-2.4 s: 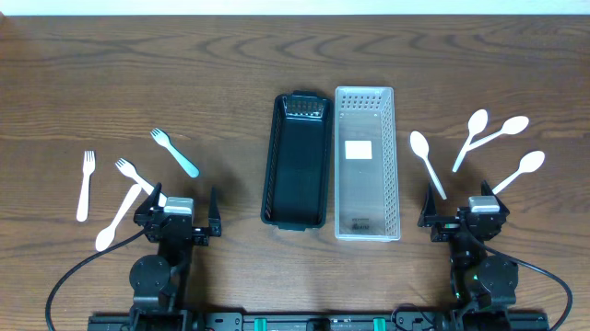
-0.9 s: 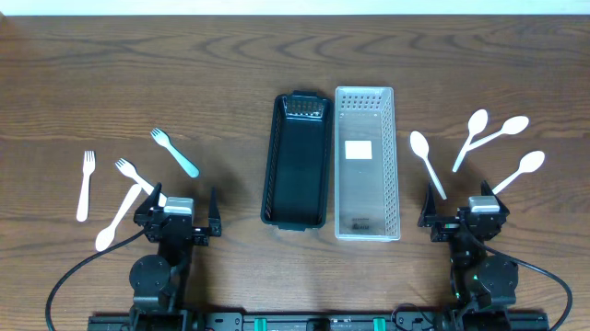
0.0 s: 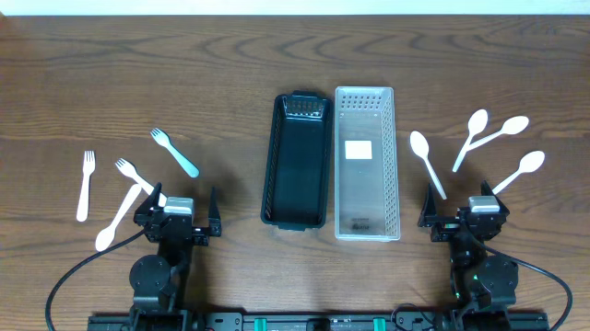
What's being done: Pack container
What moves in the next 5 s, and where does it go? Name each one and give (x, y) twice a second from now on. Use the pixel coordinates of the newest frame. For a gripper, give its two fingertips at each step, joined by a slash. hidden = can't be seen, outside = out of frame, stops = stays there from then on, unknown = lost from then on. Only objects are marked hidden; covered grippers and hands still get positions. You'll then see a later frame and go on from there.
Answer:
clear perforated basket: (366, 164) (366, 164) (366, 164) (366, 164) (366, 164) (366, 164) (360, 163) (353, 163) stops
robot's left gripper: (161, 186)/(212, 191) (161, 186)/(212, 191) (161, 186)/(212, 191) (157, 179)/(207, 178) (166, 156)/(213, 150) (171, 164)/(218, 157) stops
robot's right gripper: (430, 185)/(481, 182) (430, 185)/(481, 182) (420, 187)/(468, 181) (435, 150)/(489, 147) (417, 131)/(453, 128) (423, 144)/(424, 144) (392, 151)/(395, 150) (381, 149)/(390, 147) (416, 116)/(460, 113) (411, 153)/(453, 146) (408, 158)/(437, 153)

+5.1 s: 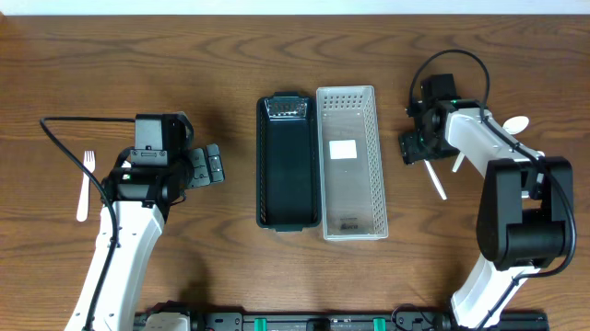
white plastic spoon: (427, 163) (417, 148) (379, 62) (371, 42) stops
robot's right gripper: (408, 157)/(434, 152) (412, 156)/(424, 155) (413, 159)/(426, 157) (412, 157)/(428, 155) (410, 154)/(430, 152) (404, 154)/(428, 152) (401, 91)/(440, 89) outside (359, 27)/(398, 27) (357, 37)/(394, 38) (360, 53)/(396, 54)

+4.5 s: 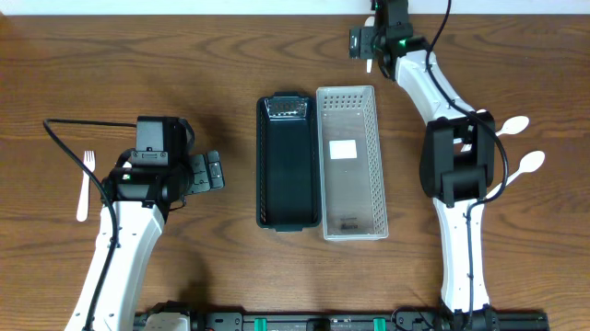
white plastic spoon: (371, 42) (371, 42) (370, 42) (369, 42) (372, 42) (389, 40) (411, 42) (372, 103) (353, 141) (348, 160) (345, 171)
robot's right gripper: (357, 39)/(394, 40) (361, 53)/(397, 54) (371, 56)/(383, 56) (371, 57)/(372, 57) (371, 58)/(373, 58) (392, 50)/(393, 50) (412, 56)/(414, 56) (364, 111)/(366, 111) (352, 167)/(353, 167) (341, 168)/(358, 168) (411, 59)/(452, 68)

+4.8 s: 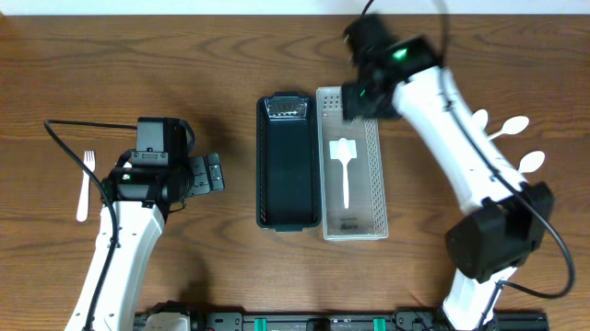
white plastic spoon: (470, 139) (470, 139) (470, 139) (470, 139) (470, 139) (460, 133) (454, 130) (409, 103) (361, 125) (339, 150) (329, 149)
robot's right gripper: (351, 108)/(381, 107) (497, 65)/(537, 91) (467, 103)/(503, 121) (452, 115)/(486, 130) (445, 121)/(479, 136) (456, 130)/(462, 132) (458, 130)/(459, 130) (417, 82)/(418, 83) (343, 124)/(343, 124) (335, 151)/(353, 150) (332, 127)/(359, 125)

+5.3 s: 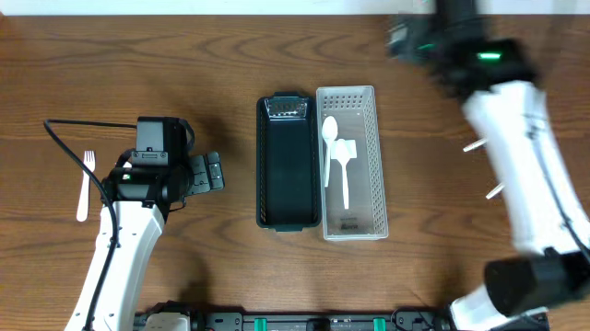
white plastic spoon: (499, 133) (499, 133) (499, 133) (498, 133) (494, 130) (479, 118) (412, 84) (354, 148) (349, 172) stops
robot's right gripper: (410, 25)/(458, 38) (511, 71)/(539, 109) (507, 99)/(530, 134) (485, 114)/(508, 145) (494, 129)/(497, 132) (488, 123)/(488, 123) (400, 76)/(400, 76) (346, 149)/(347, 149) (335, 149)/(348, 148) (428, 53)/(471, 70) (519, 122)/(562, 159)

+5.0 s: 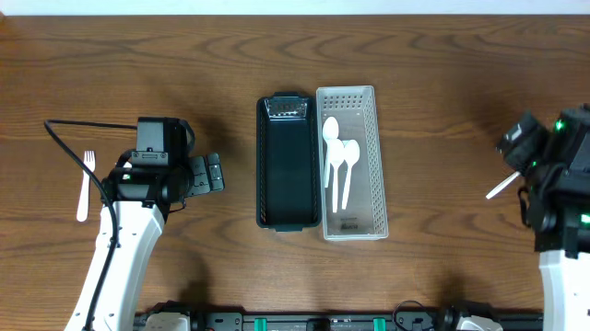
white plastic spoon: (517, 174) (517, 174) (517, 174) (517, 174) (517, 174) (517, 174) (517, 174) (518, 178) (503, 168) (414, 141) (354, 162)
robot's right gripper: (519, 122)/(562, 159) (549, 141)/(574, 182) (527, 148)/(547, 182) (515, 157)/(533, 186) (512, 176)/(522, 192) (513, 175)/(524, 194) (505, 173)/(519, 191) (511, 181)/(514, 185) (502, 179)/(502, 179) (415, 138)/(415, 138) (354, 178)/(357, 178)

